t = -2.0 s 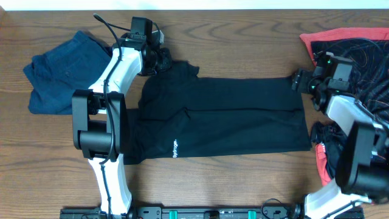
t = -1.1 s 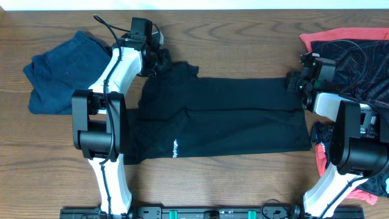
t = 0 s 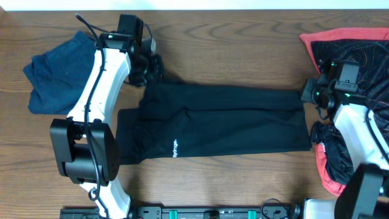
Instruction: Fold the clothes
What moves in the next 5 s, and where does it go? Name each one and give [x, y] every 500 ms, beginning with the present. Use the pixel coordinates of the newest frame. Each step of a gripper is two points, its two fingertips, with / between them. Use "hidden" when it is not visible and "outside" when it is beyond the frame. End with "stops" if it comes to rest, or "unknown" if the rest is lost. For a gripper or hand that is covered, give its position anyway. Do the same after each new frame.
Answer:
black T-shirt: [213, 122] [209, 132] [209, 133] [210, 134] [210, 134] [210, 134] [217, 130] [224, 126] [215, 127] [204, 130] [204, 130]
robot's left gripper: [159, 83]/[159, 83] [146, 117]/[146, 117] [151, 131]/[152, 131] [140, 141]/[150, 141] [144, 131]/[157, 131] [151, 125]/[165, 124] [152, 125]/[165, 124] [152, 120]/[166, 119] stops
robot's right gripper: [308, 90]/[308, 90] [315, 112]/[315, 112] [314, 116]/[314, 116] [310, 117]/[321, 121] [303, 117]/[323, 122] [288, 125]/[311, 128] [293, 128]/[294, 128] [304, 110]/[304, 110] [295, 98]/[295, 98] [251, 105]/[253, 105] [236, 113]/[247, 109]

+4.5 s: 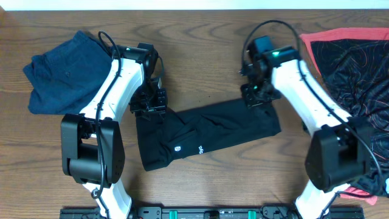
black T-shirt: [204, 130] [204, 130] [204, 130] [204, 130] [204, 130] [205, 129] [211, 130] [212, 123] stops
robot's left gripper: [150, 120]/[163, 118] [150, 119]/[164, 118] [150, 121]/[163, 119] [150, 121]/[163, 119] [145, 127]/[159, 126] [149, 135]/[165, 133] [161, 138]/[177, 134] [165, 113]/[178, 110] [148, 105]/[162, 98] [155, 117]/[172, 113] [165, 123]/[182, 120]
robot's right gripper: [251, 105]/[253, 105] [236, 113]/[247, 109] [251, 110]/[261, 107] [245, 125]/[255, 121] [241, 115]/[250, 111] [258, 95]/[271, 92] [258, 96]/[271, 93] [257, 97]/[270, 94] [257, 97]/[270, 94] [260, 97]/[274, 94] [260, 97]/[274, 95]

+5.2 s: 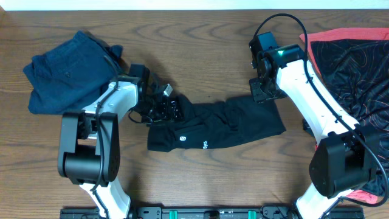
black T-shirt: [214, 123] [206, 120] [200, 117] [200, 118] [200, 118] [200, 118] [200, 118] [197, 116] [190, 111] [187, 109] [197, 112]
robot's left gripper: [169, 124]/[183, 122] [172, 128]/[173, 128] [151, 116]/[155, 115] [146, 115]/[161, 112] [147, 110]/[170, 106] [150, 115]/[173, 114] [159, 117]/[161, 117] [152, 119]/[152, 119] [143, 98]/[143, 98] [153, 85]/[154, 85] [180, 80]/[181, 81]
robot's right gripper: [260, 97]/[274, 95] [261, 98]/[274, 95] [260, 98]/[274, 95] [261, 98]/[274, 95] [260, 98]/[274, 95] [261, 98]/[274, 95] [261, 98]/[274, 96] [261, 99]/[274, 96] [255, 97]/[261, 95] [247, 110]/[252, 109] [241, 113]/[245, 111]

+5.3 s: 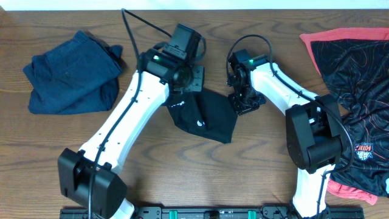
black T-shirt: [202, 113] [206, 115] [211, 117] [208, 115] [207, 114] [206, 114] [208, 115] [213, 115] stops
robot's left gripper: [192, 81]/[193, 81] [207, 92]/[207, 92] [212, 106]/[221, 109] [180, 85]/[195, 89] [158, 75]/[172, 72] [177, 95]/[191, 93] [182, 110]/[196, 110] [184, 110]/[197, 110] [178, 82]/[196, 82] [179, 91]/[196, 91] [179, 102]/[196, 102]
robot's right gripper: [240, 113]/[244, 112] [242, 114]/[244, 113] [270, 96]/[273, 96] [267, 93]/[273, 93] [220, 90]/[236, 87] [217, 104]/[224, 103] [254, 113]/[254, 113] [266, 113]/[270, 112] [257, 97]/[270, 95] [233, 105]/[236, 104] [220, 132]/[222, 131]

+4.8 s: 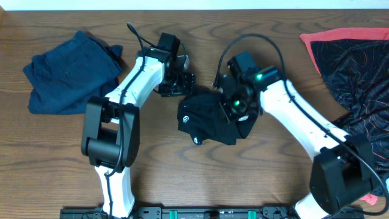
black T-shirt: [216, 116] [216, 118] [216, 119] [215, 121] [218, 122] [225, 117] [233, 112] [236, 110] stops
robot's left gripper: [178, 94]/[195, 93] [175, 120]/[191, 119] [172, 136]/[188, 134] [163, 104]/[185, 103] [176, 109]/[196, 113] [180, 118]/[197, 118] [184, 129]/[200, 127] [183, 115]/[201, 113] [203, 110]/[223, 112] [205, 110]/[224, 112] [206, 115]/[225, 118]
robot's right gripper: [219, 118]/[222, 117] [229, 130]/[233, 129] [243, 111]/[247, 110] [229, 121]/[242, 115] [214, 142]/[222, 138] [237, 130]/[237, 130] [259, 117]/[259, 117] [255, 119]/[262, 118] [255, 125]/[263, 126] [265, 127]/[273, 129] [263, 121]/[270, 124]

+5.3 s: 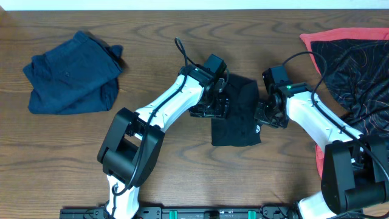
black T-shirt: [236, 111] [236, 111] [236, 111] [241, 115] [224, 104] [143, 55] [99, 46] [91, 58] stops
robot's left gripper: [206, 115]/[225, 118] [200, 111]/[220, 113] [201, 93]/[224, 94] [222, 103]/[234, 103] [212, 100]/[213, 100] [130, 44]/[132, 44] [74, 39]/[75, 38] [46, 60]/[68, 50] [39, 68]/[66, 53] [108, 58]/[137, 54] [94, 77]/[129, 71]
robot's right gripper: [259, 119]/[265, 121] [259, 117]/[268, 120] [267, 108]/[282, 112] [268, 109]/[282, 113] [268, 109]/[282, 113] [268, 110]/[283, 114] [269, 112]/[283, 115] [269, 113]/[283, 116] [261, 105]/[290, 113] [266, 77]/[296, 82] [288, 75]/[325, 80]

